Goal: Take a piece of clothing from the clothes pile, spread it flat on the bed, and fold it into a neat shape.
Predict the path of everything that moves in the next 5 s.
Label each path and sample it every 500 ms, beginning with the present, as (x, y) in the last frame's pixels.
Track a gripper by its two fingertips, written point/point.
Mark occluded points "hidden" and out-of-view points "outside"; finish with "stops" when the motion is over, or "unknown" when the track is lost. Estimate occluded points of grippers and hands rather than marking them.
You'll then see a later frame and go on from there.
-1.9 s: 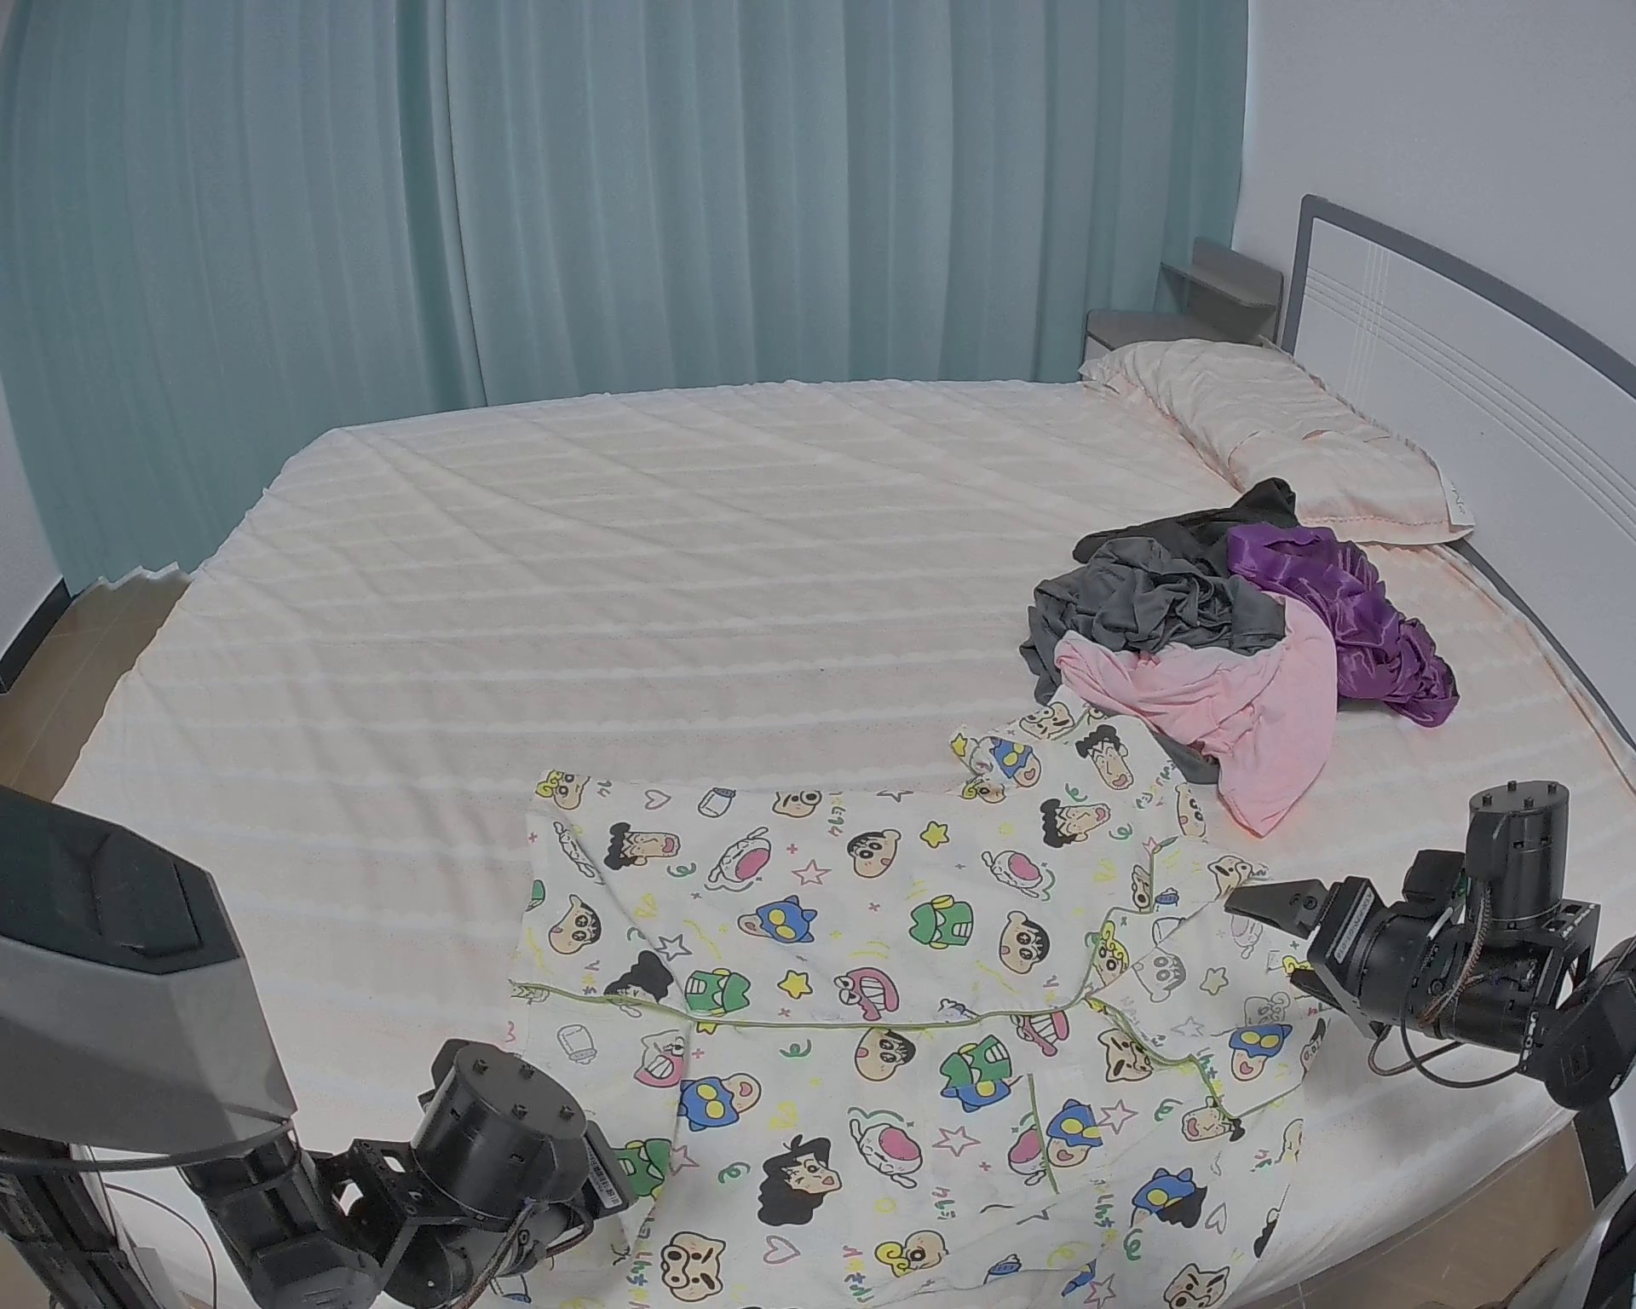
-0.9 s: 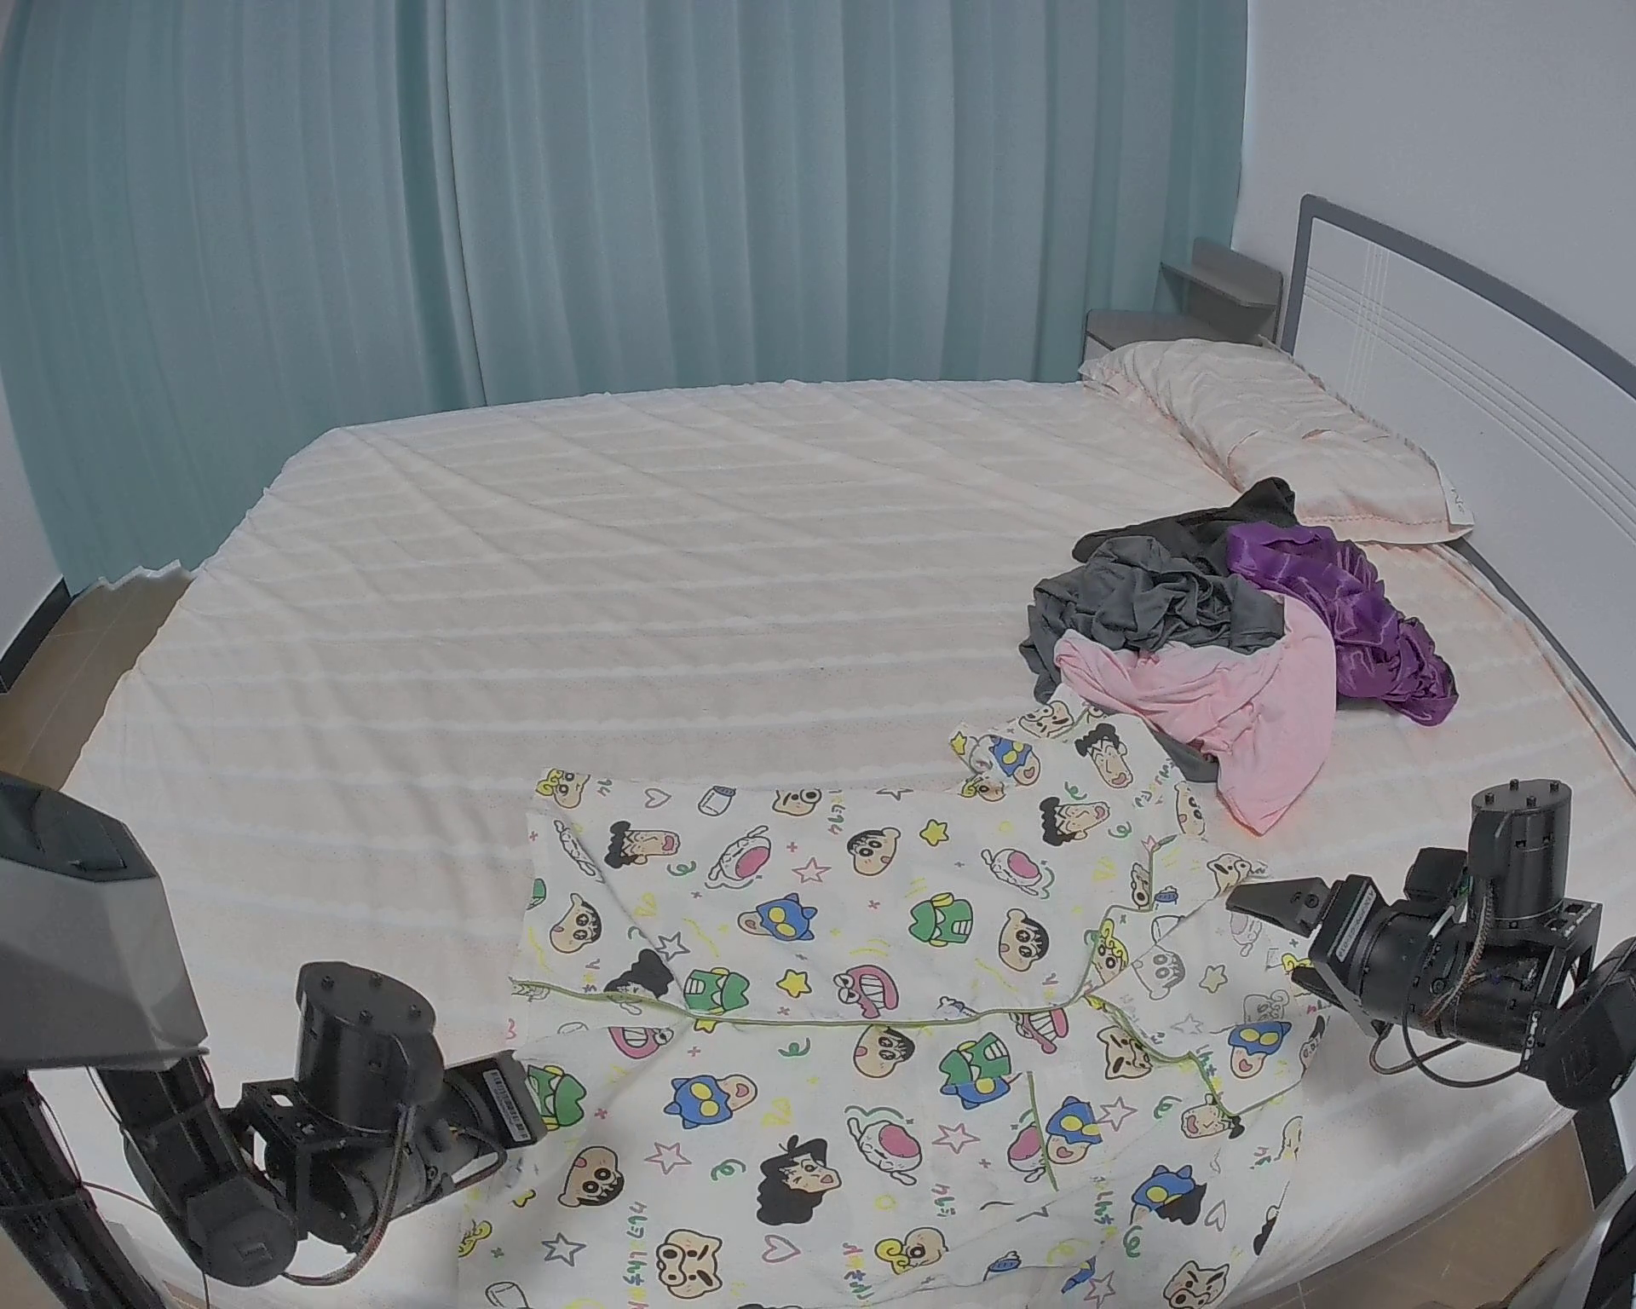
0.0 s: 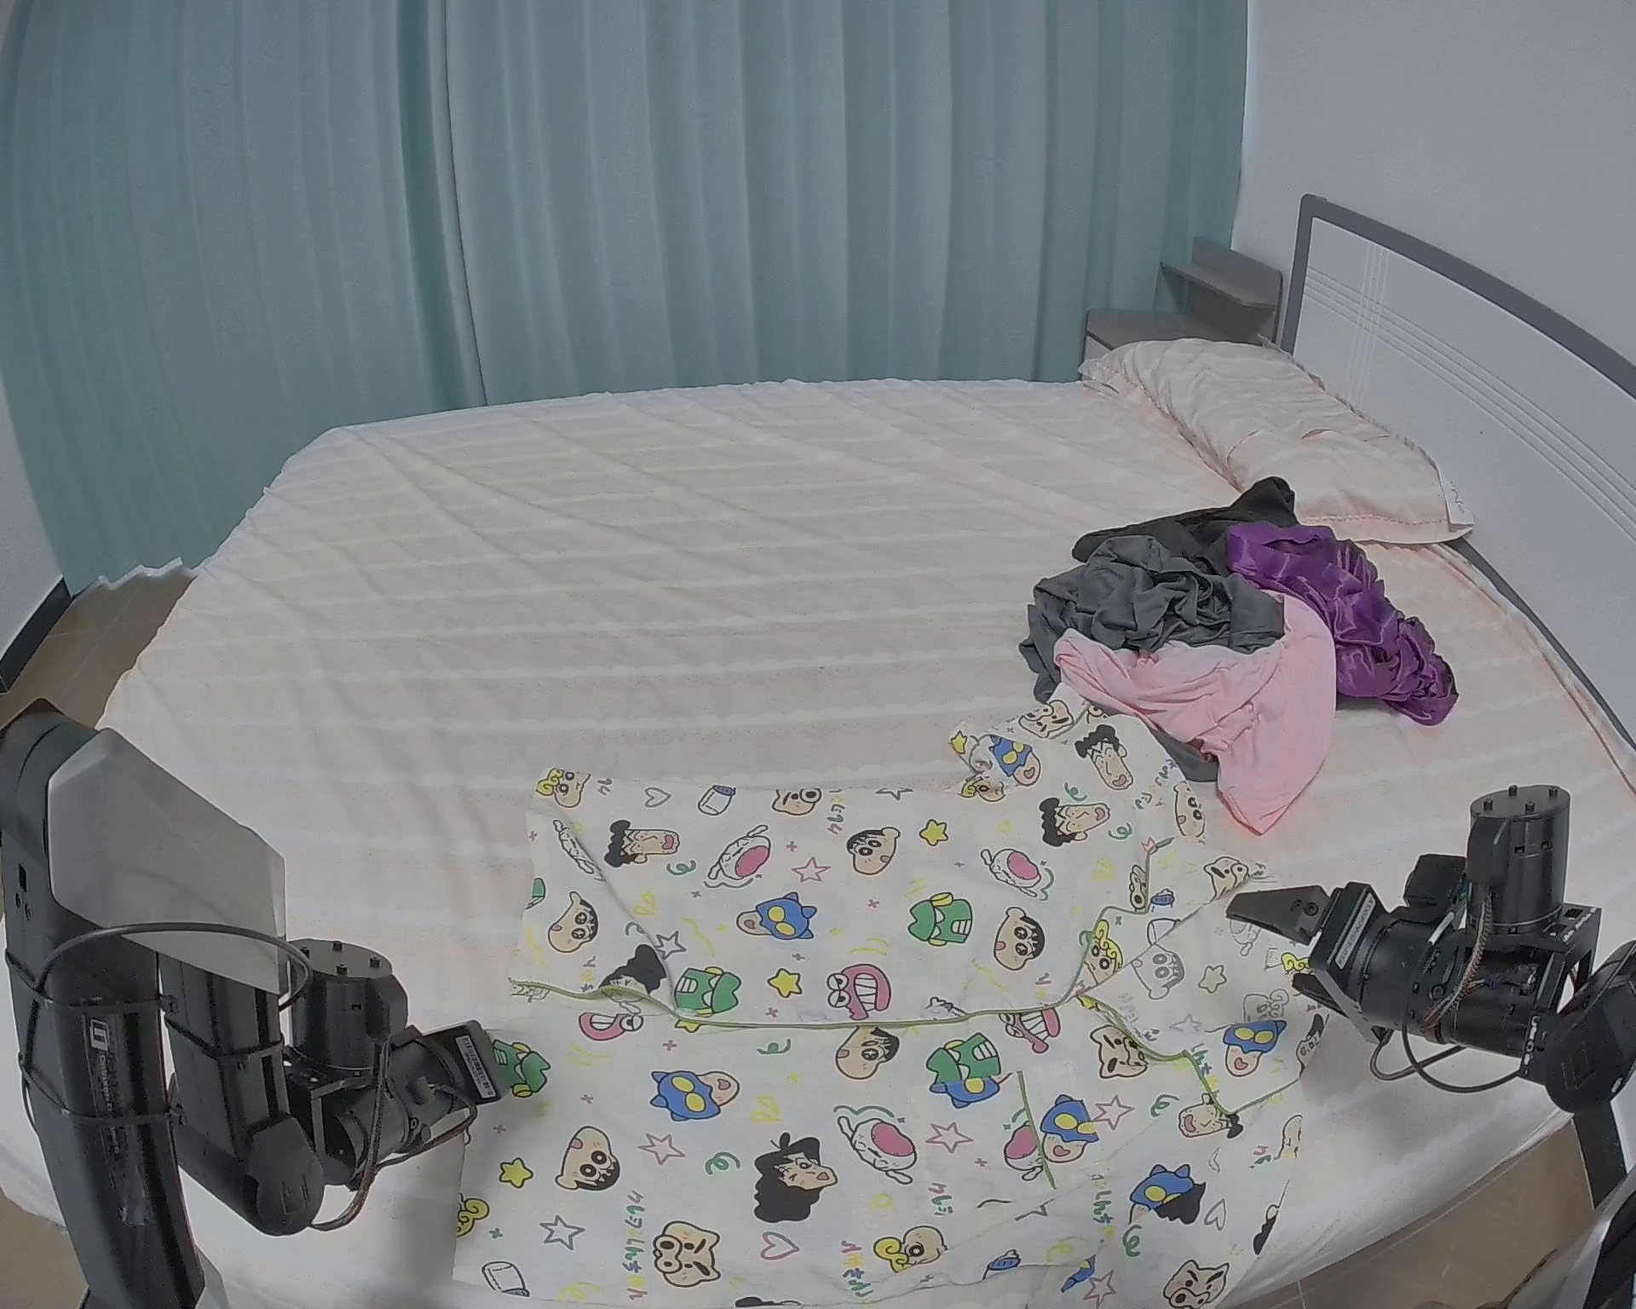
white cartoon-print pajama shirt: (900, 1035) (900, 1035) (900, 1035) (900, 1035) (899, 1035) (897, 1035) (895, 1035) (895, 1035) (895, 1024) (896, 995) (897, 965)
robot's left gripper: (472, 1039)/(480, 1037) (404, 1008)/(502, 973) (472, 948)/(558, 897) (488, 956)/(566, 903) (511, 957)/(543, 935) (489, 966)/(494, 963) (478, 982)/(483, 979) (417, 1016)/(499, 965) (397, 1108)/(479, 1055) (427, 1171)/(520, 1132) (459, 1174)/(539, 1137)
robot's right gripper: (1236, 905)/(1298, 978) (1235, 921)/(1300, 988) (1231, 934)/(1298, 1000) (1227, 941)/(1294, 1007) (1224, 948)/(1292, 1012) (1224, 949)/(1292, 1013) (1224, 949)/(1292, 1013) (1237, 957)/(1310, 1013) (1248, 993)/(1324, 1041) (1242, 1004)/(1320, 1049) (1233, 1014)/(1311, 1057)

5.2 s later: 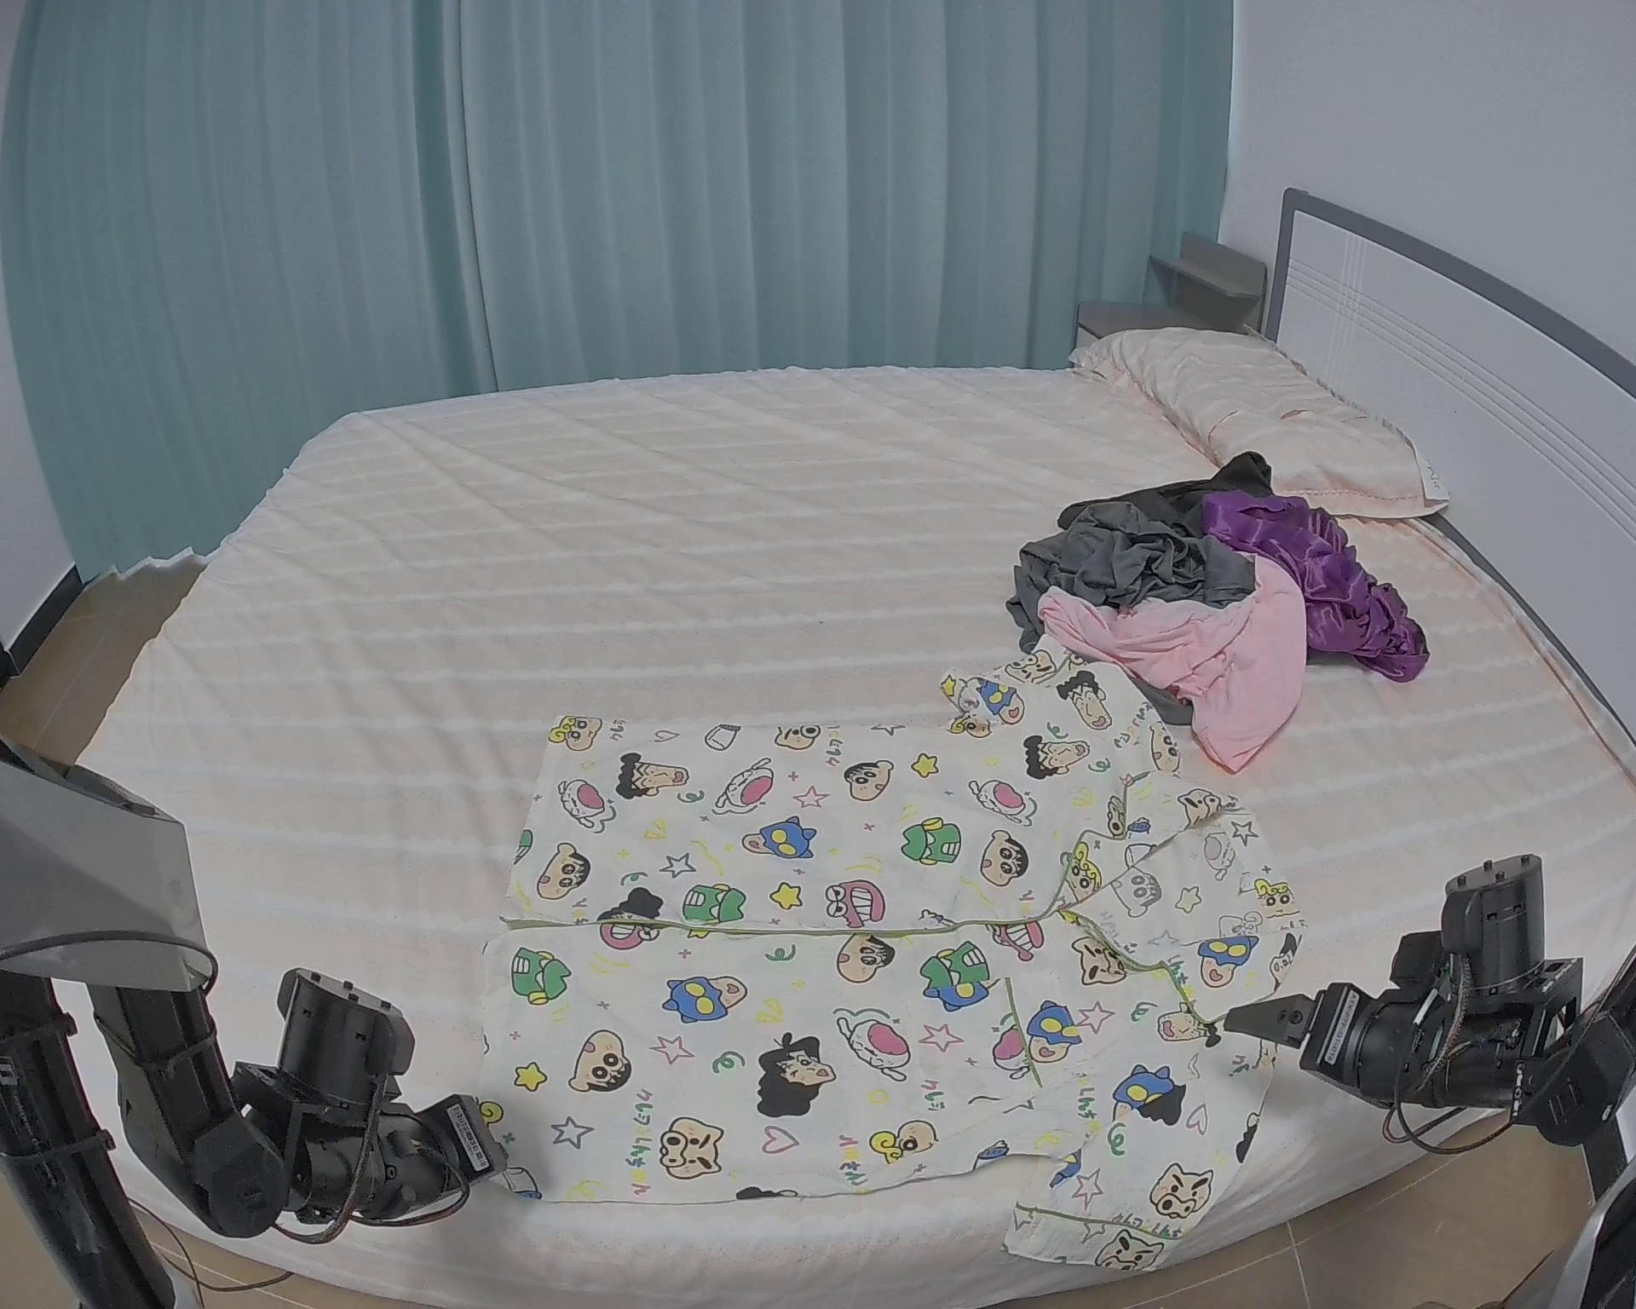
robot's left gripper: (487, 1158)/(500, 1152) (465, 1182)/(471, 1181) (465, 1192)/(472, 1191) (467, 1191)/(474, 1189) (470, 1185)/(477, 1183) (465, 1210)/(472, 1209) (458, 1223)/(470, 1222) (403, 1213)/(522, 1198) (442, 1236)/(553, 1204) (464, 1227)/(558, 1159) (482, 1189)/(572, 1117)
robot's right gripper: (1231, 1017)/(1310, 1060) (1223, 1042)/(1305, 1080) (1198, 1088)/(1285, 1116) (1177, 1073)/(1244, 1100) (1235, 1107)/(1239, 1108) (1277, 1125)/(1282, 1126) (1279, 1135)/(1287, 1136) (1242, 1114)/(1330, 1120) (1247, 1110)/(1335, 1116) (1228, 1116)/(1313, 1129) (1216, 1113)/(1301, 1126)

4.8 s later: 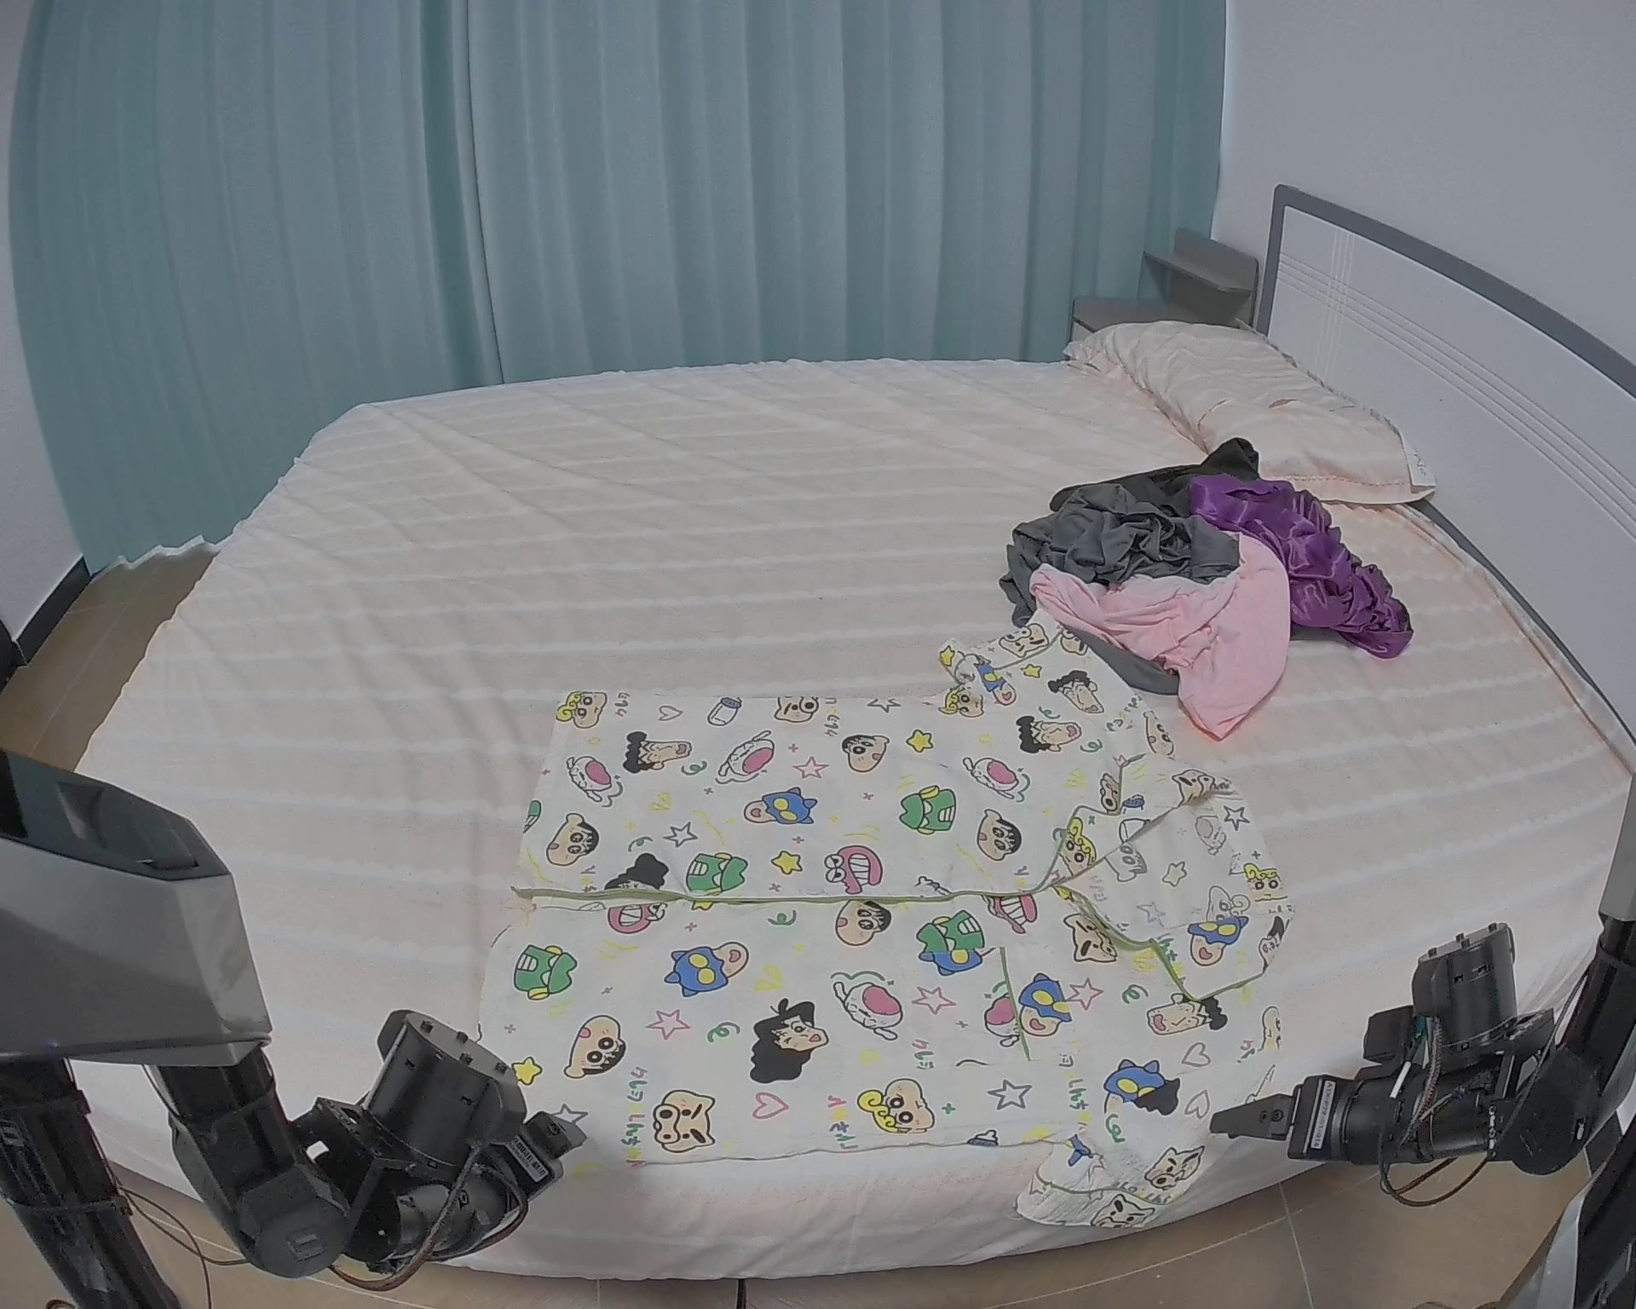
robot's left gripper: (482, 1208)/(574, 1136) (491, 1175)/(555, 1122) (496, 1133)/(502, 1129) (482, 1073)/(487, 1068) stops
robot's right gripper: (1217, 1120)/(1303, 1133) (1216, 1110)/(1301, 1123) (1212, 1117)/(1297, 1129) (1189, 1078)/(1274, 1091) (1207, 1057)/(1237, 1060) (1213, 967)/(1218, 968) (1175, 943)/(1257, 962) (1228, 1045)/(1309, 1046) (1187, 1140)/(1266, 1110) (1159, 1157)/(1235, 1126) (1200, 1157)/(1205, 1156)

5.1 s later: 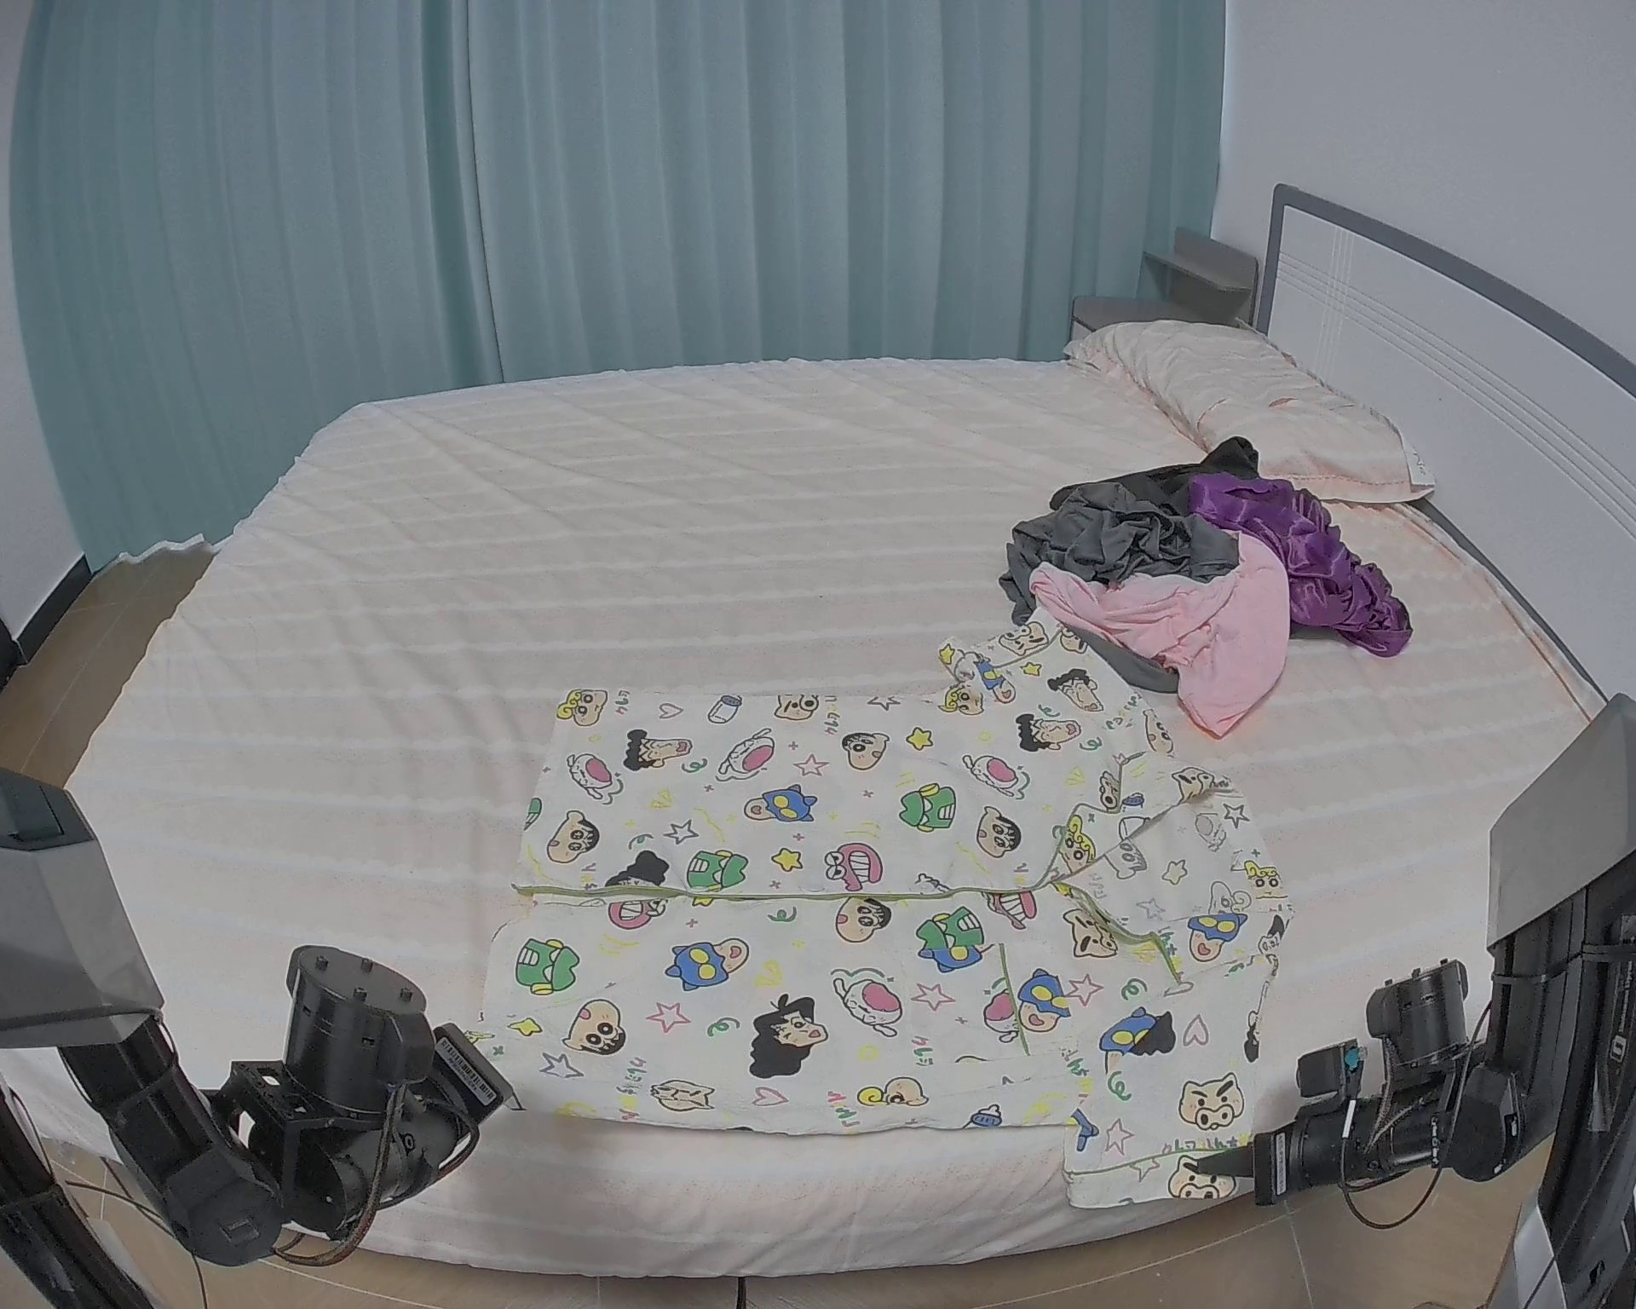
white cartoon-print pajama shirt: (900, 910) (900, 923) (901, 956) (902, 990) (901, 1000) (899, 974) (897, 950) (893, 934) (892, 925) stops
robot's left gripper: (480, 1079)/(485, 1074) (470, 1125)/(476, 1121) (473, 1212)/(480, 1210) (471, 1258)/(478, 1257) (459, 1279)/(467, 1279) (453, 1202)/(461, 1200) (465, 1091)/(472, 1086) (471, 1014)/(477, 1009) (493, 987)/(499, 982) (512, 969)/(518, 963) (520, 951)/(524, 945)
robot's right gripper: (1204, 1165)/(1209, 1163) (1257, 1198)/(1262, 1196) (1288, 1214)/(1293, 1211) (1300, 1249)/(1305, 1246) (1311, 1263)/(1315, 1259) (1314, 1188)/(1318, 1185) (1310, 1072)/(1315, 1071) (1290, 1016)/(1294, 1017) (1273, 964)/(1277, 966) (1253, 933)/(1257, 935) (1234, 907)/(1238, 910)

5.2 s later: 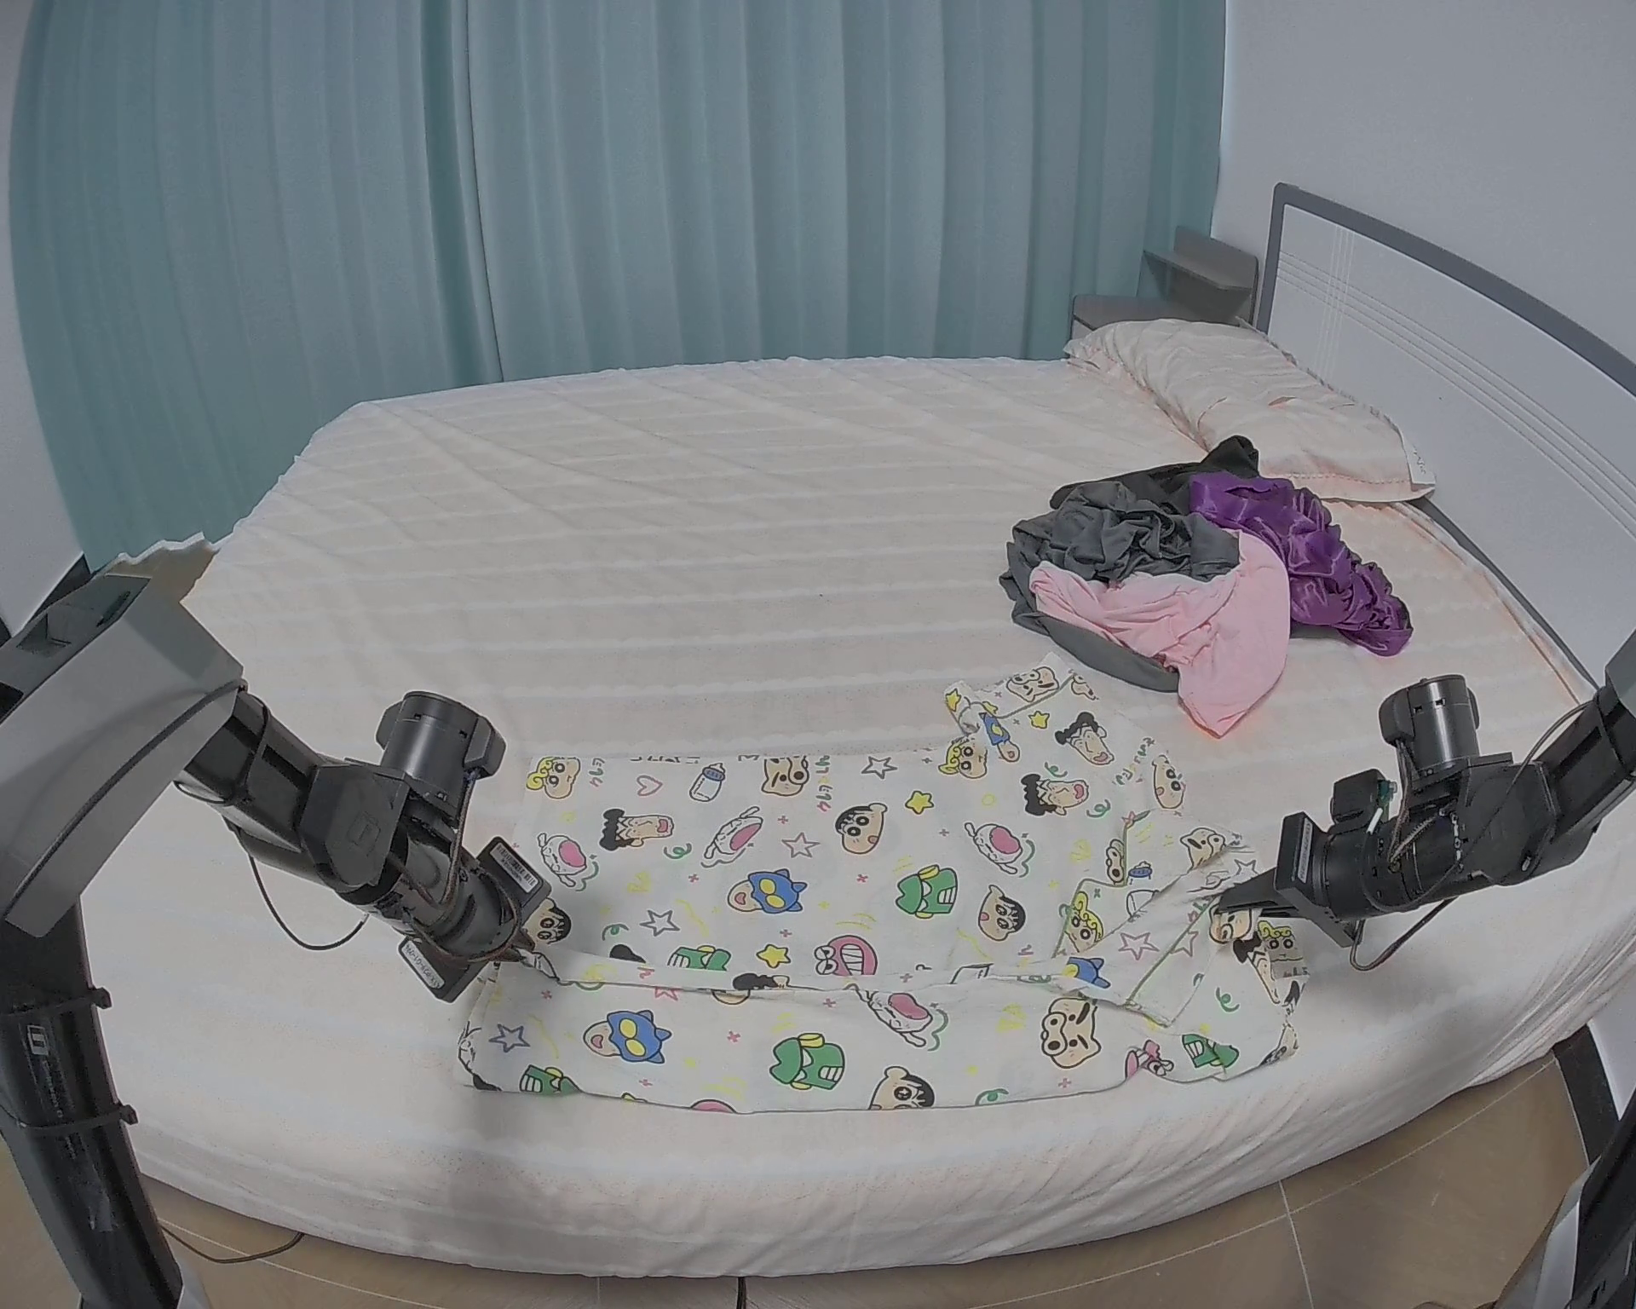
robot's left gripper: (523, 951)/(528, 946) (504, 973)/(560, 905) (462, 991)/(532, 889) (444, 1012)/(506, 899) (450, 1025)/(513, 913) (452, 1028)/(515, 917) stops
robot's right gripper: (1223, 903)/(1228, 906) (1201, 886)/(1241, 918) (1209, 831)/(1267, 928) (1164, 858)/(1233, 946) (1165, 872)/(1237, 956) (1161, 875)/(1229, 951) (1207, 914)/(1211, 918) (1224, 895)/(1228, 900) (1220, 914)/(1225, 918) (1236, 982)/(1245, 987) (1196, 970)/(1302, 1024)

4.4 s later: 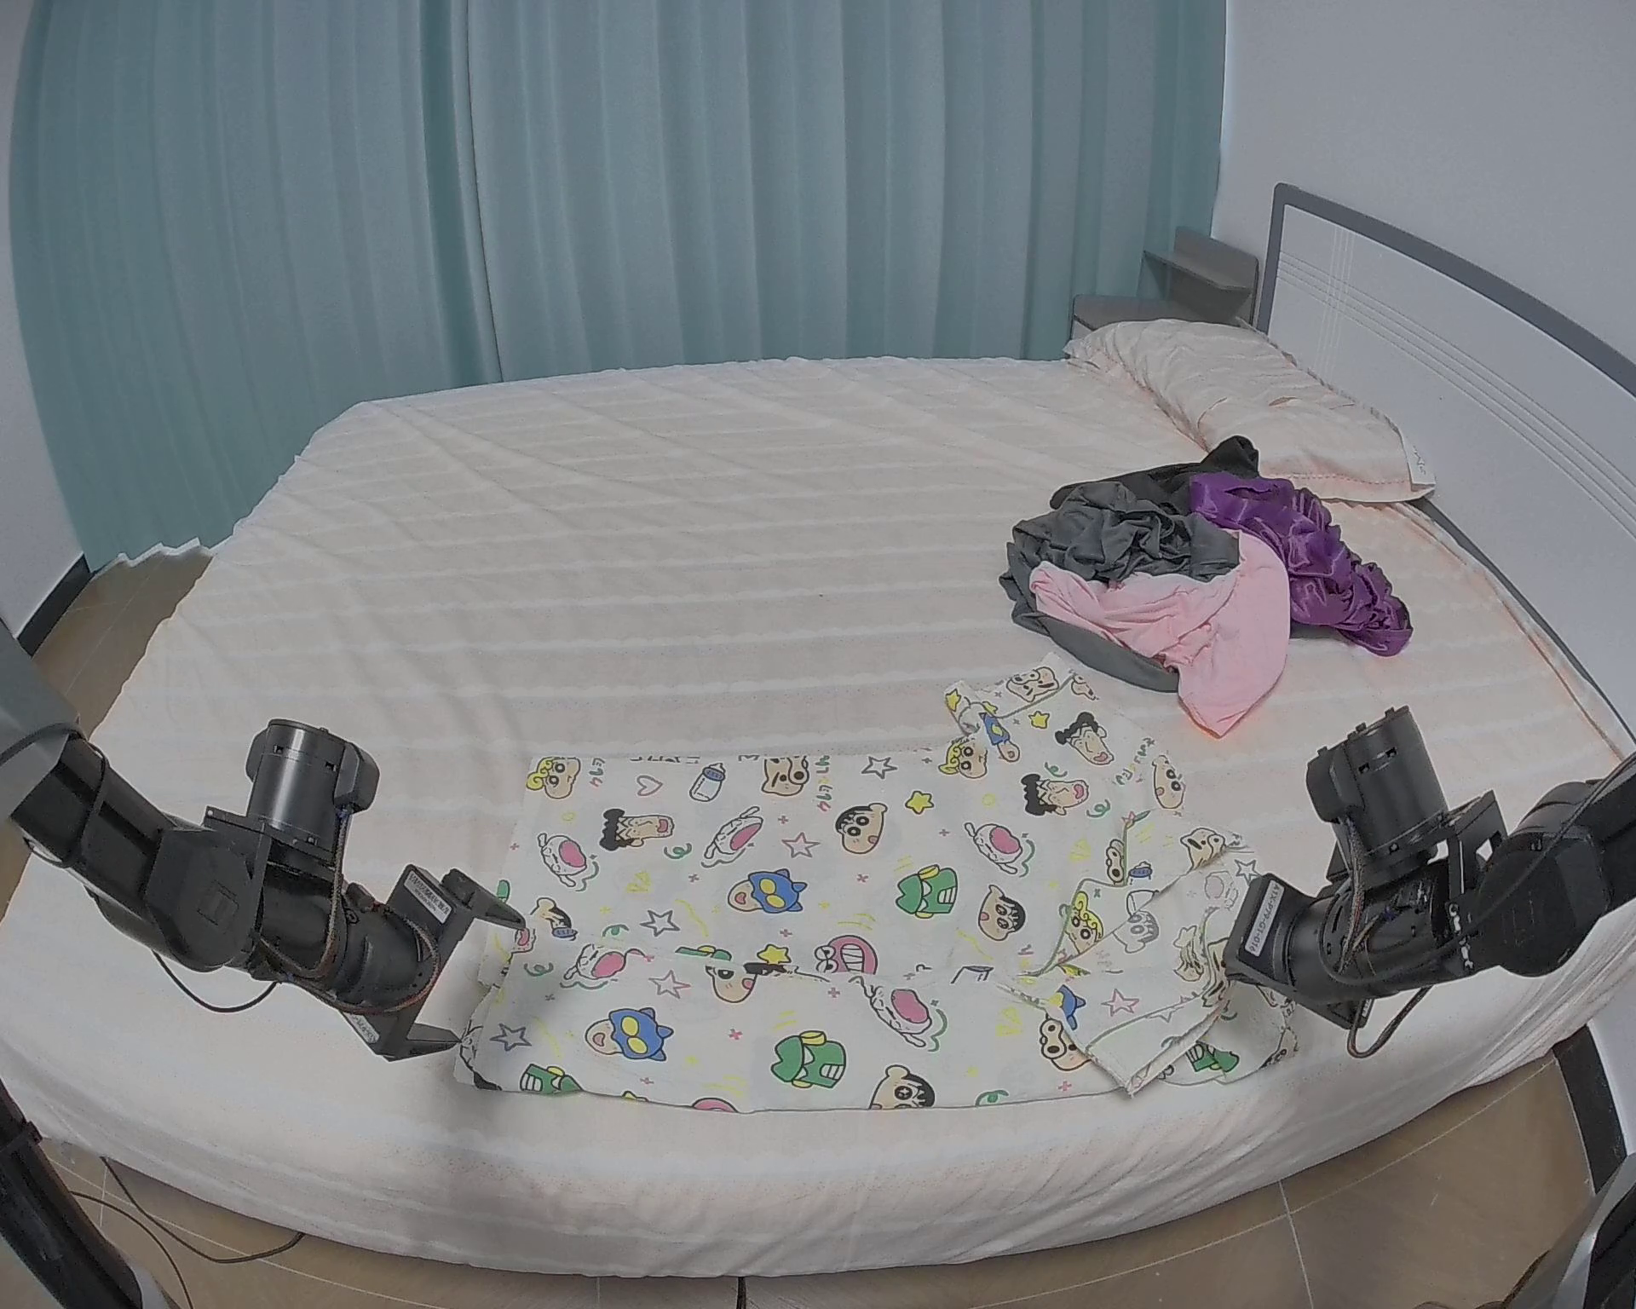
robot's right gripper: (1234, 969)/(1240, 972) (1194, 986)/(1302, 1037) (1151, 927)/(1253, 988) (1007, 946)/(1115, 1008) (927, 969)/(1042, 1020) (925, 930)/(1041, 976) (928, 900)/(1042, 951) (1069, 960)/(1176, 1022) (1177, 1002)/(1252, 1081) (1212, 996)/(1278, 1079) (1262, 1026)/(1265, 1030)

